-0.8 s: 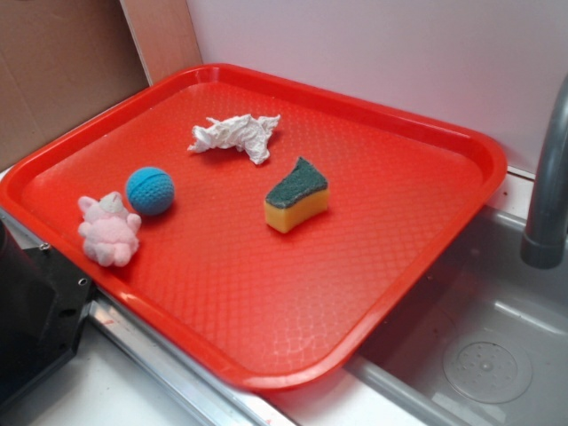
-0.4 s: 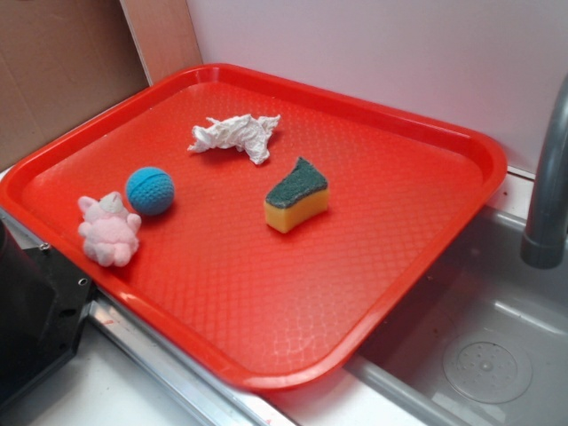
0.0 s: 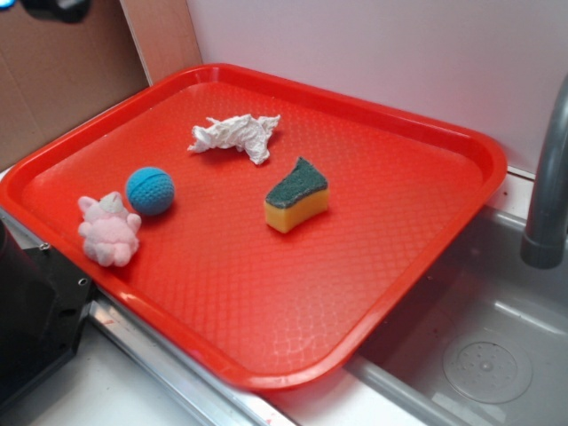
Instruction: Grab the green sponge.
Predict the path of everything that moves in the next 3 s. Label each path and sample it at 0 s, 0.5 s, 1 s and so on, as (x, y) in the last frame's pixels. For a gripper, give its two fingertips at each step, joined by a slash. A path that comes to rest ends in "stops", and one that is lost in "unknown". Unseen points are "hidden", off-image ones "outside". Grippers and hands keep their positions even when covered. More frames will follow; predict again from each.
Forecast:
green and yellow sponge: (296, 196) (296, 196) (296, 196) (300, 197) (272, 156) (224, 92) (169, 27)
robot's right gripper: (28, 17)/(83, 24) (156, 79)/(214, 91) (236, 150)/(293, 167) (287, 197)/(341, 220) (300, 204)/(339, 220) (220, 100)/(264, 106) (154, 29)/(196, 30)

